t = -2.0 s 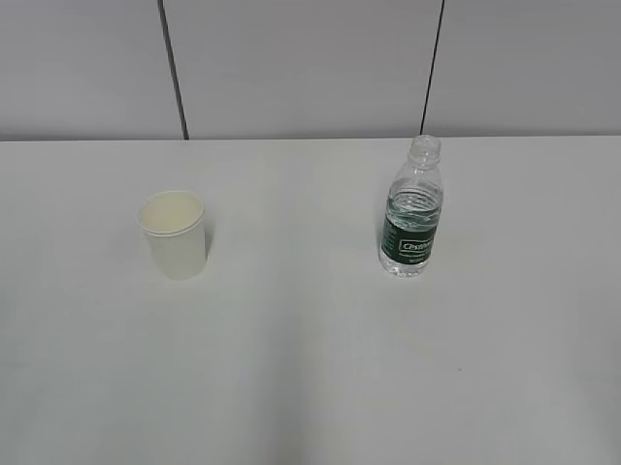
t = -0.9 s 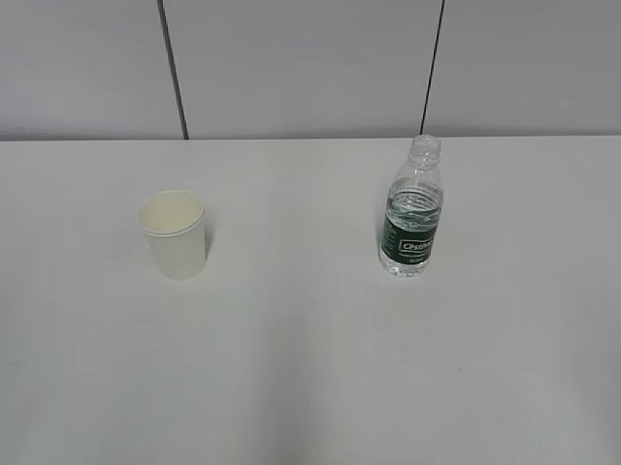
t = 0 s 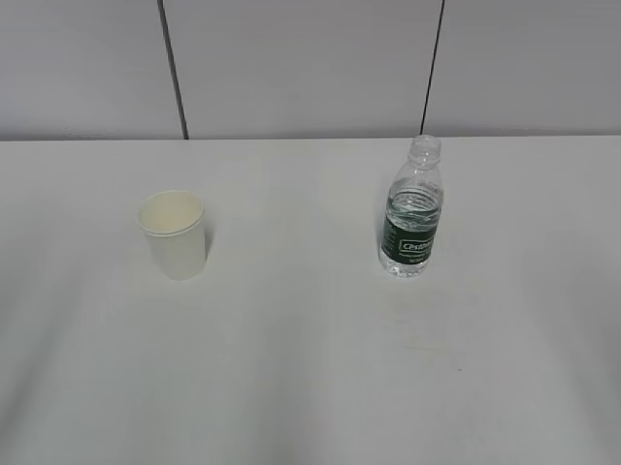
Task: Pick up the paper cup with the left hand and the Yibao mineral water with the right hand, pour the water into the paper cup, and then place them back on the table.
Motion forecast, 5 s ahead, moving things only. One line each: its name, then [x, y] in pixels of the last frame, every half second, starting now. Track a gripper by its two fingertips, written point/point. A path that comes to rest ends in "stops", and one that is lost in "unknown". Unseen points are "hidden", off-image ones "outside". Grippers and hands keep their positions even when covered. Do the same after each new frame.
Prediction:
robot's left gripper: outside outside outside outside/[10, 138] [11, 168]/[65, 174] [34, 233]/[85, 239] [52, 240]/[99, 250] [96, 274]/[137, 289] [108, 269]/[148, 283] [126, 265]/[168, 279] [136, 257]/[184, 273]
robot's right gripper: outside outside outside [616, 178]/outside [595, 173]/outside [570, 162]/outside [554, 173]/[616, 164] [510, 193]/[566, 176] [491, 208]/[543, 193] [488, 215]/[540, 200] [488, 215]/[540, 200]

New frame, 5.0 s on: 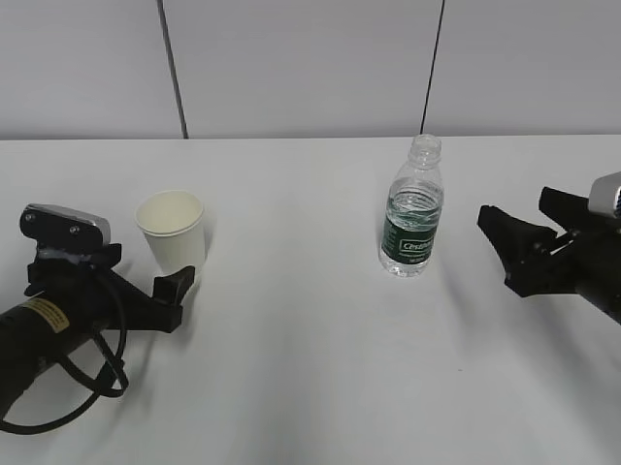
robot's left gripper: [134, 258]/[183, 274] [154, 234]/[200, 249] [161, 239]/[205, 252] [162, 238]/[202, 249] [165, 239]/[198, 248] [167, 239]/[197, 247] [167, 239]/[197, 247] [168, 239]/[197, 248] [171, 239]/[200, 248] stops
robot's right gripper: [488, 215]/[540, 200] [489, 214]/[541, 199] [490, 214]/[541, 199] [490, 214]/[541, 199] [485, 226]/[535, 212] [457, 263]/[502, 243] [454, 248]/[499, 232] [442, 231]/[487, 216] [420, 228]/[461, 215] [399, 223]/[437, 209] [388, 221]/[424, 207]

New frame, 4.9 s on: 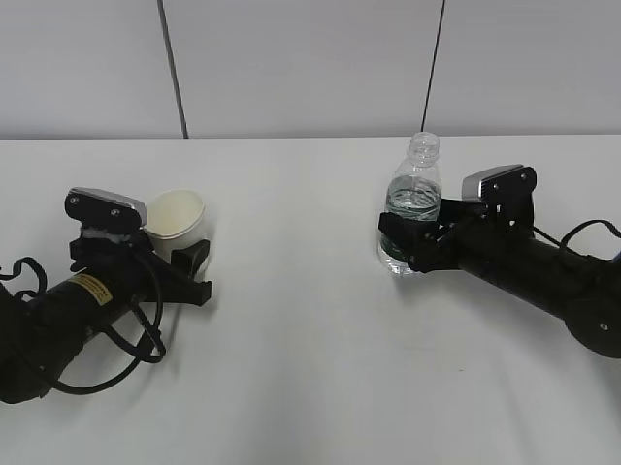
white paper cup: [176, 234] [183, 237] [197, 242] [217, 252] [241, 246] [252, 250] [275, 238] [289, 232] [305, 241] [311, 244] [311, 244]
clear water bottle with green label: [410, 208] [411, 206] [411, 205] [411, 205] [411, 204] [405, 189] [397, 167] [391, 156] [385, 154] [377, 149] [376, 148]
robot's left gripper: [174, 239]/[203, 249] [177, 240]/[205, 250] [192, 244]/[220, 258] [215, 255]/[240, 271] [239, 249]/[263, 266] [253, 256]/[277, 274] [276, 240]/[299, 259] [291, 233]/[313, 253] [304, 246]/[325, 268] [311, 246]/[331, 269] [310, 246]/[331, 269]
robot's right gripper: [389, 221]/[425, 207] [387, 218]/[421, 204] [390, 216]/[418, 204] [390, 215]/[418, 204] [390, 216]/[417, 204] [386, 205]/[413, 191] [377, 183]/[402, 162] [371, 173]/[395, 150] [368, 172]/[390, 147] [361, 169]/[380, 139] [362, 172]/[378, 137]

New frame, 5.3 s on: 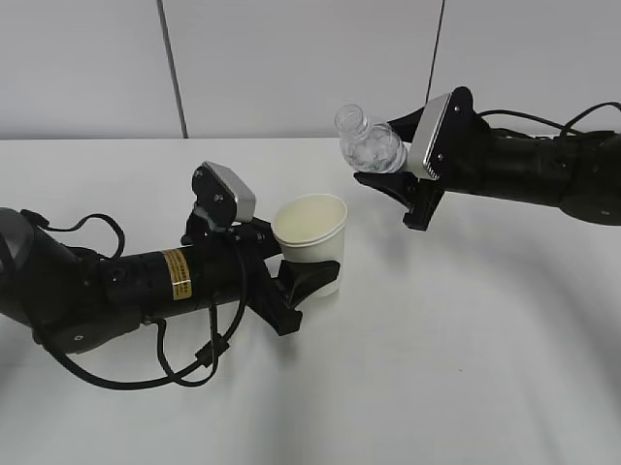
white paper cup: [311, 244] [311, 244] [312, 247] [317, 244] [331, 241] [330, 235] [329, 230] stops
clear water bottle with green label: [376, 148] [376, 145] [376, 147] [377, 145] [377, 147] [377, 148] [377, 149] [378, 150] [379, 147] [380, 135] [381, 134]
robot's left gripper: [310, 246]/[331, 269] [310, 247]/[331, 269] [312, 249]/[332, 272] [316, 242]/[336, 266] [328, 241]/[349, 265] [325, 237]/[347, 260] [327, 231]/[349, 254] stops
robot's right gripper: [363, 171]/[377, 134] [363, 167]/[375, 127] [364, 167]/[374, 126] [366, 163]/[374, 121] [366, 164]/[373, 122] [367, 164]/[372, 121] [369, 165]/[373, 123] [371, 164]/[373, 123] [372, 158]/[374, 117] [373, 149]/[375, 107] [375, 146]/[376, 104]

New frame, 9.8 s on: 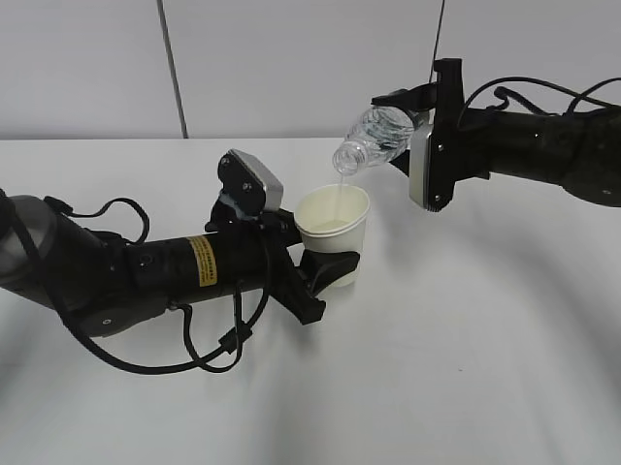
white paper cup: [332, 235] [330, 236] [327, 234] [319, 229] [290, 214] [260, 201] [220, 187] [176, 175] [162, 171] [153, 171] [146, 174]
clear water bottle with green label: [385, 132] [385, 128] [387, 125] [391, 121] [403, 120] [416, 118] [418, 140] [419, 155] [415, 158] [413, 160] [412, 162]
robot's left gripper: [330, 236]/[350, 259] [329, 235]/[350, 258] [325, 238]/[346, 260] [317, 231]/[340, 251] [291, 218]/[313, 235] [257, 204]/[280, 218] [219, 192]/[242, 203] [175, 180]/[199, 190] [158, 175]/[183, 185] [155, 174]/[180, 183] [141, 173]/[167, 181]
robot's right gripper: [380, 144]/[381, 102] [379, 146]/[384, 104] [376, 145]/[388, 105] [380, 146]/[398, 112] [388, 139]/[413, 115] [400, 131]/[428, 118] [401, 153]/[428, 145] [402, 166]/[428, 159] [399, 163]/[424, 155] [396, 173]/[421, 165] [396, 173]/[421, 165]

